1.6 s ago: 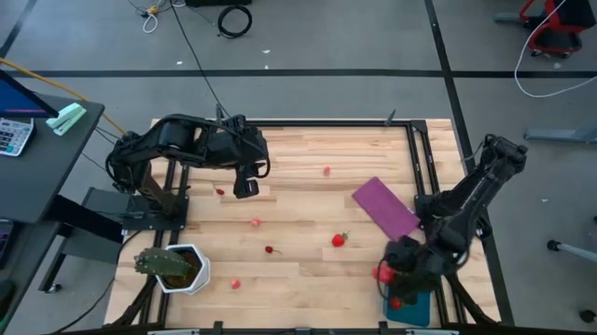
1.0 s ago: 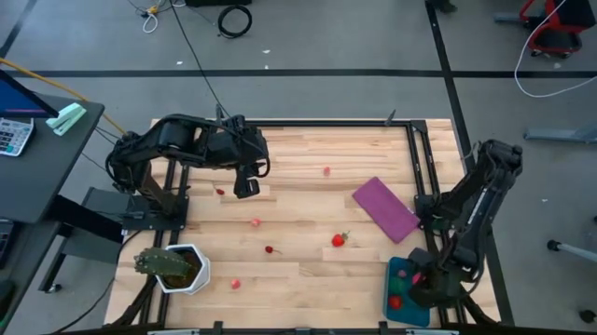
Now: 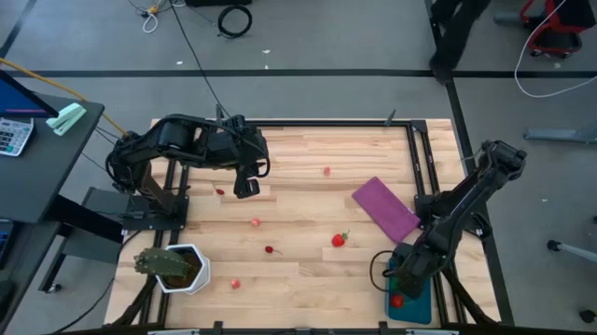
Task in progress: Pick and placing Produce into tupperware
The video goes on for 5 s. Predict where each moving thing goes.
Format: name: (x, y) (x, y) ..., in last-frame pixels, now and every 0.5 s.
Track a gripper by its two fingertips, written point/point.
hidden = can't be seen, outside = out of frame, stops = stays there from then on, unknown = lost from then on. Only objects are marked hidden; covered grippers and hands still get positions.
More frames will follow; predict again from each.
red strawberry: (339, 240) (339, 240) (339, 240) (339, 240) (339, 240) (339, 240) (338, 237) (339, 232) (355, 241) (385, 267) (409, 288)
robot's right gripper: (417, 289)/(425, 278) (376, 255)/(378, 242) (351, 239)/(351, 226) (344, 240)/(343, 227) (345, 241)/(343, 229) (345, 240)/(344, 232) (346, 237)/(346, 236) (344, 233)/(344, 232) (369, 237)/(369, 237) (416, 283)/(416, 283) (424, 293)/(424, 293)

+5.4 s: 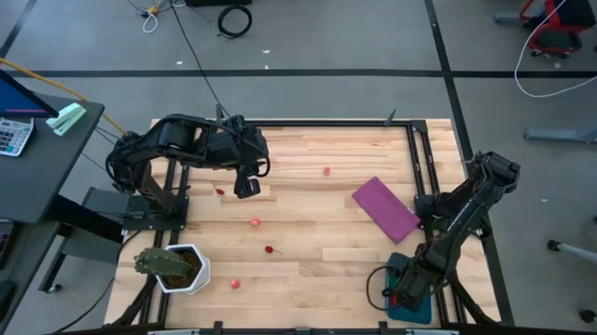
red strawberry: hidden hidden (406, 288) (386, 269) (367, 250) (364, 247) stops
teal tupperware container: (409, 289) (409, 289) (406, 287) (386, 268) (368, 253) stops
robot's left gripper: (262, 154)/(264, 162) (262, 154)/(264, 162) (262, 154)/(264, 162) (262, 154)/(264, 162) (262, 154)/(264, 162) (268, 158)/(269, 167) (277, 165)/(278, 174) (239, 177)/(240, 184) (217, 192)/(218, 199) (224, 189)/(229, 196) (215, 186)/(220, 194)
robot's right gripper: (414, 286)/(415, 285) (400, 276)/(402, 271) (390, 265)/(390, 264) (363, 248)/(363, 248) (336, 230)/(336, 229) (322, 228)/(323, 226) (320, 221)/(322, 212) (329, 228)/(331, 219) (328, 225)/(331, 216) (327, 220)/(330, 211) (327, 220)/(330, 211)

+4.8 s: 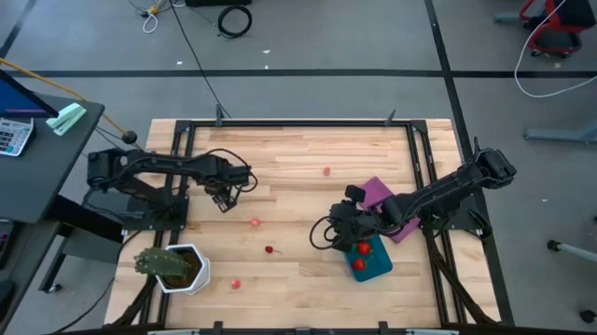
robot's left gripper: (215, 187)/(220, 195) (216, 187)/(220, 194) (219, 187)/(223, 195) (216, 189)/(221, 197) (218, 191)/(220, 195) (231, 199)/(231, 199) (305, 213)/(305, 213) (343, 228)/(343, 228) (358, 246)/(358, 247) (360, 243)/(359, 250) (338, 215)/(337, 224)
robot's right gripper: (327, 220)/(330, 211) (327, 220)/(330, 211) (327, 221)/(330, 211) (327, 221)/(330, 211) (327, 221)/(330, 211) (330, 210)/(333, 200) (351, 190)/(355, 181) (351, 190)/(355, 181) (348, 194)/(351, 185) stops

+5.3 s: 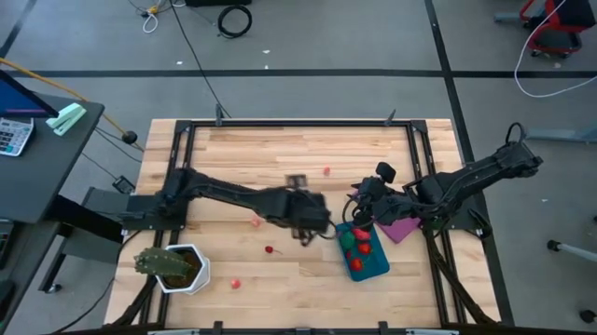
robot's left gripper: (308, 198)/(309, 205) (254, 213)/(255, 218) (211, 240)/(214, 250) (233, 263)/(236, 274) (234, 278)/(236, 290) (236, 280)/(239, 291) (231, 280)/(234, 290) (231, 278)/(234, 288) (232, 277)/(236, 286) stops

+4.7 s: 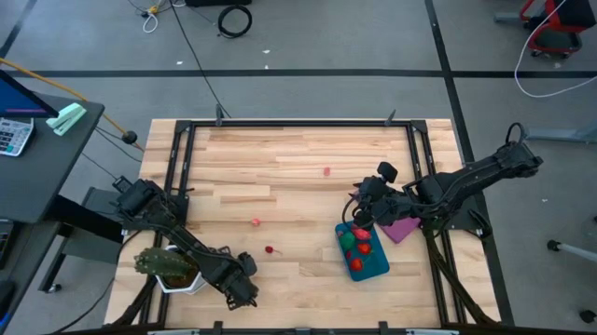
pink cherry: hidden hidden hidden (334, 230) (353, 238) hidden hidden (354, 253) stops
robot's left gripper: (233, 276)/(236, 285) (239, 276)/(241, 282) (284, 261)/(284, 267) (334, 230)/(334, 235) (357, 236)/(357, 241) (361, 237)/(360, 247) (346, 226)/(346, 238) (308, 193)/(312, 201) (260, 181)/(264, 187) (254, 177)/(257, 184) (220, 167)/(224, 174)
robot's right gripper: (349, 194)/(353, 186) (349, 194)/(353, 186) (349, 192)/(354, 184) (352, 184)/(357, 175) (353, 177)/(358, 169) (353, 177)/(358, 169) (353, 177)/(358, 169) (351, 186)/(356, 177) (348, 185)/(352, 177) (345, 190)/(348, 182) (336, 194)/(339, 187)

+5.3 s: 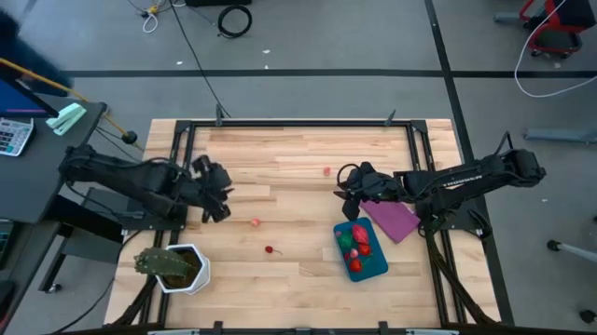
robot's left gripper: (230, 181)/(233, 188) (253, 170)/(256, 176) (254, 159)/(257, 165) stops
robot's right gripper: (333, 193)/(337, 186) (334, 183)/(338, 176) (330, 175)/(335, 169) (322, 170)/(328, 165) (323, 171)/(331, 164) (325, 174)/(333, 167) (325, 175)/(330, 171) (328, 171)/(329, 171) (325, 173)/(331, 168) (321, 171)/(328, 165) (321, 171)/(328, 165)

